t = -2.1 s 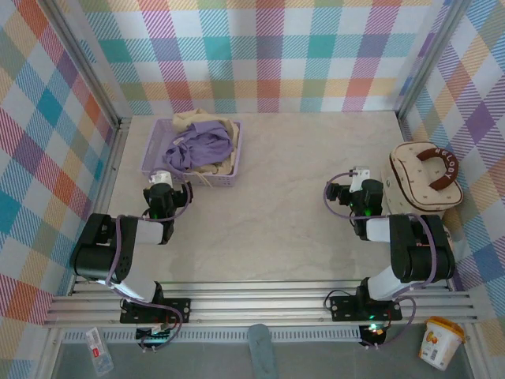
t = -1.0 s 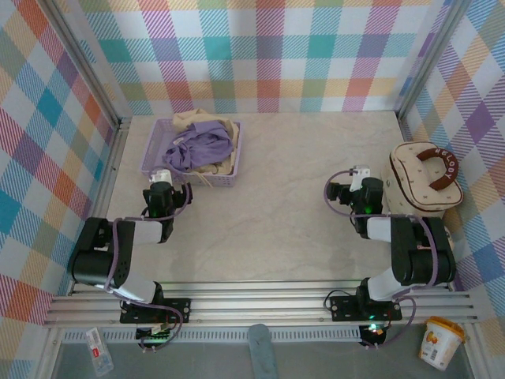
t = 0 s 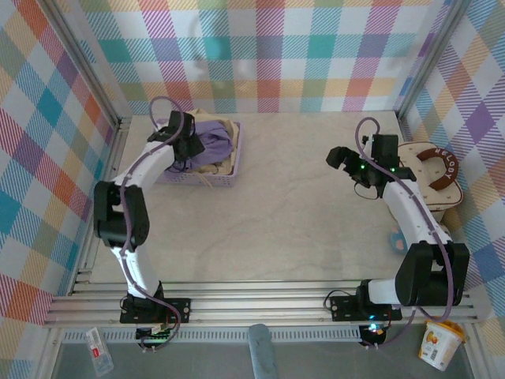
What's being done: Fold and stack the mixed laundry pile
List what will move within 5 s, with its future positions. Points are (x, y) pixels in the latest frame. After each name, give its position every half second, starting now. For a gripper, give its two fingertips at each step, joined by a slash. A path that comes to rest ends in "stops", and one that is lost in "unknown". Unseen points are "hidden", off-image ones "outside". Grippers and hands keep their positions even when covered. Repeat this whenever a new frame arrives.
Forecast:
purple T-shirt: (199, 145) (196, 138) (242, 164) (288, 189) (307, 198) (308, 197) (313, 192) (315, 190) (298, 180) (284, 131) (287, 150)
lavender plastic basket: (193, 152) (193, 152) (193, 152) (193, 152) (184, 150) (169, 145) stops
beige drawstring garment: (202, 143) (202, 143) (202, 143) (202, 143) (194, 142) (181, 141) stops
robot's left gripper: (170, 160)/(193, 147) (184, 124)/(185, 123) (247, 61)/(248, 61) (298, 137)/(323, 129) (261, 176)/(286, 170) (217, 175)/(241, 165) (260, 185)/(285, 183) (279, 210)/(284, 211) (268, 185)/(268, 185) (226, 80)/(226, 80) (231, 123)/(248, 114)
robot's right gripper: (331, 158)/(353, 171) (332, 153)/(352, 166) (343, 152)/(366, 165) (361, 160)/(383, 177) (309, 184)/(329, 193) (308, 180)/(326, 188) (320, 177)/(339, 185) (326, 201)/(341, 211) (334, 191)/(335, 192) (368, 101)/(368, 102) (346, 161)/(356, 166)

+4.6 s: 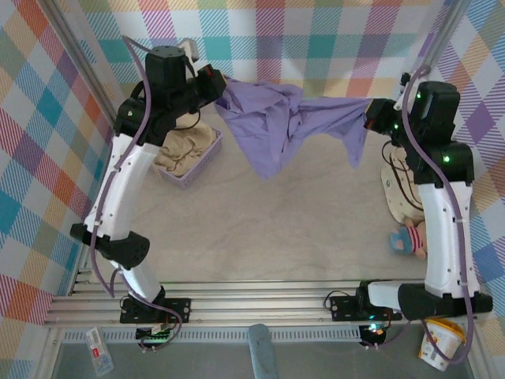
purple T-shirt: (282, 120) (288, 157) (291, 170) (291, 167) (289, 154) (291, 122) (292, 110) (281, 117) (288, 176) (288, 176) (285, 173)
robot's left gripper: (221, 79)/(221, 79) (227, 141)/(250, 130) (234, 189)/(254, 181) (251, 187)/(251, 187) (234, 107)/(234, 107) (219, 77)/(220, 76) (199, 41)/(199, 41) (216, 140)/(217, 139) (214, 165)/(233, 146) (241, 173)/(262, 160) (229, 164)/(250, 154)
robot's right gripper: (373, 105)/(373, 105) (343, 164)/(360, 172) (336, 197)/(354, 207) (339, 203)/(344, 206) (366, 139)/(367, 139) (376, 119)/(377, 119) (386, 45)/(387, 45) (373, 143)/(374, 144) (354, 157)/(370, 168) (345, 178)/(357, 188) (343, 167)/(358, 175)

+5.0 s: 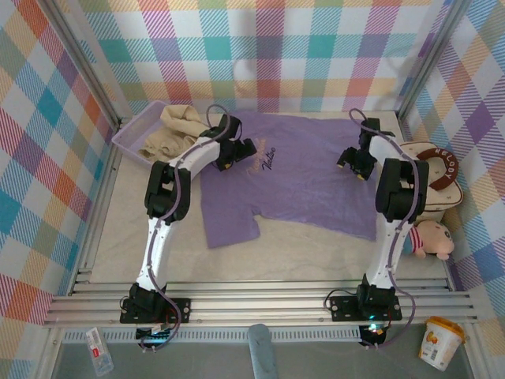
purple T-shirt: (285, 173) (284, 172) (283, 171) (283, 171) (284, 172) (285, 172) (288, 171) (290, 166) (292, 160) (294, 153) (293, 154)
robot's left gripper: (229, 164)/(250, 153) (232, 166)/(255, 156) (230, 187)/(254, 177) (224, 197)/(248, 187) (203, 225)/(226, 218) (206, 246)/(219, 243) (214, 231)/(214, 231) (225, 154)/(225, 154) (218, 124)/(241, 111) (241, 141)/(250, 137) (247, 168)/(252, 166)
robot's right gripper: (343, 166)/(358, 175) (349, 165)/(366, 174) (354, 217)/(366, 226) (363, 222)/(372, 232) (365, 229)/(365, 230) (364, 230)/(364, 231) (365, 229)/(365, 230) (369, 207)/(369, 208) (371, 140)/(388, 154) (357, 174)/(367, 182) (348, 182)/(356, 189)

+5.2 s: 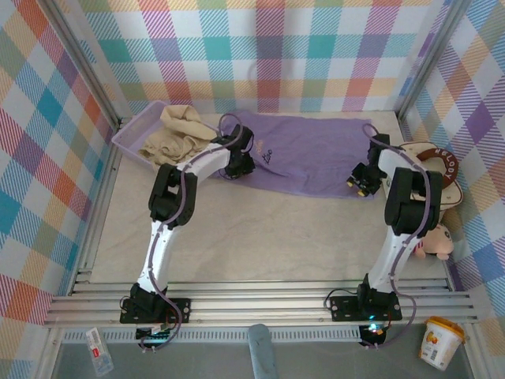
purple T-shirt: (292, 155) (284, 186) (284, 190) (283, 193) (283, 197) (284, 199) (284, 200) stops
robot's left gripper: (242, 173)/(246, 172) (234, 211)/(239, 209) (226, 189)/(247, 180) (215, 208)/(235, 199) (214, 211)/(234, 201) (211, 209)/(235, 198) (183, 214)/(202, 205) (187, 224)/(196, 215) (183, 221)/(184, 220) (169, 227)/(186, 215) (212, 212)/(223, 204)
robot's right gripper: (352, 185)/(359, 192) (354, 216)/(362, 223) (360, 189)/(371, 197) (355, 199)/(364, 205) (365, 212)/(366, 212) (369, 206)/(376, 210) (339, 218)/(348, 223) (338, 222)/(346, 228) (342, 222)/(350, 228) (343, 215)/(355, 221) (331, 205)/(345, 211)

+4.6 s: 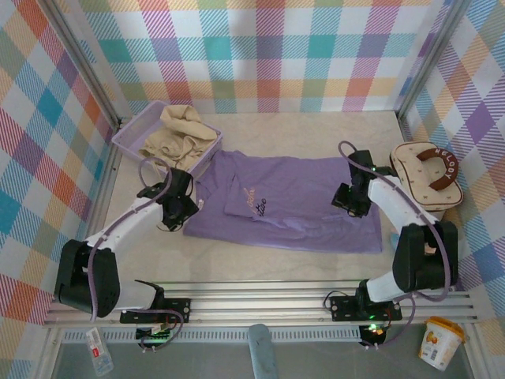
purple T-shirt: (286, 203) (286, 203) (286, 203) (286, 203) (286, 203) (286, 203) (286, 203) (286, 203) (285, 203) (283, 209) (283, 214)
robot's left gripper: (176, 221)/(189, 211) (220, 212)/(231, 204) (231, 205)/(232, 204) (244, 174)/(269, 163) (206, 217)/(218, 211) (206, 222)/(213, 218) (206, 223)/(213, 220) (199, 225)/(216, 217) (201, 220)/(217, 213) (198, 242)/(216, 234) (205, 189)/(228, 177)
robot's right gripper: (338, 206)/(350, 212) (330, 206)/(345, 213) (330, 207)/(349, 216) (330, 205)/(348, 214) (283, 204)/(298, 208) (250, 194)/(261, 195) (260, 191)/(261, 191) (265, 187)/(272, 188) (290, 211)/(306, 211) (303, 235)/(324, 236) (300, 196)/(328, 200)

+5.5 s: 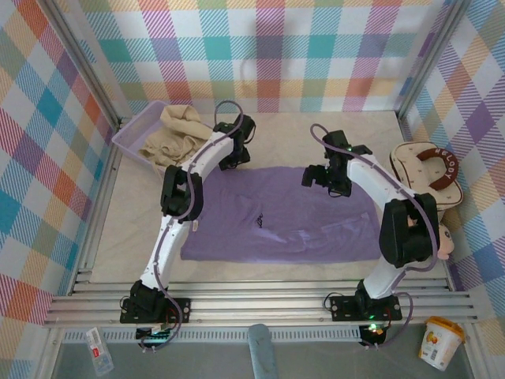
robot's left gripper: (225, 165)/(238, 161) (229, 164)/(229, 164) (223, 162)/(224, 162) (221, 218)/(232, 216) (221, 195)/(235, 190) (233, 187)/(234, 187) (238, 155)/(238, 155) (242, 154)/(243, 154) (240, 153)/(241, 153) (235, 150)/(235, 150) (237, 175)/(237, 176)
robot's right gripper: (309, 185)/(335, 191) (308, 183)/(334, 190) (308, 189)/(334, 196) (308, 192)/(334, 199) (308, 192)/(334, 199) (317, 191)/(343, 198) (339, 163)/(363, 174) (344, 156)/(364, 167) (355, 160)/(356, 160) (360, 162)/(361, 162) (365, 191)/(365, 191)

